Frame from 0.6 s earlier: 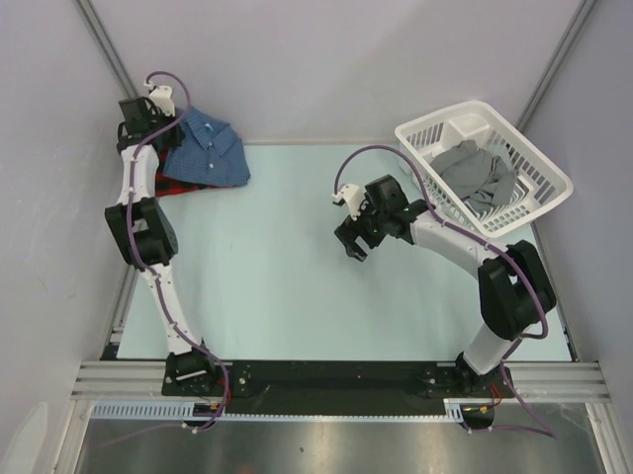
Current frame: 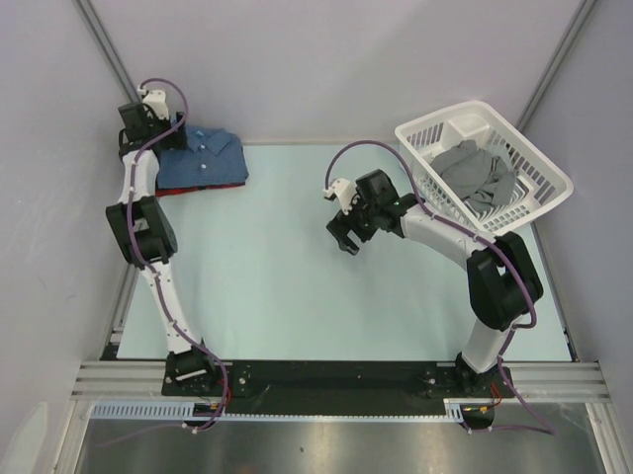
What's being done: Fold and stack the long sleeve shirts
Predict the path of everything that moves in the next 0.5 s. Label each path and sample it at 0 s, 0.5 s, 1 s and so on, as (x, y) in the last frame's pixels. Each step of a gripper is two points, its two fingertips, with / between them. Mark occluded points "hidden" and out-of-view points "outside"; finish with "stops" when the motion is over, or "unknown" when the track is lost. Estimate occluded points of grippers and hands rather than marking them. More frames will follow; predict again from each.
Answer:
robot's left gripper: (156, 135)/(185, 136) (144, 102)/(180, 108)
robot's right gripper: (342, 247)/(359, 223) (369, 215)/(392, 195)

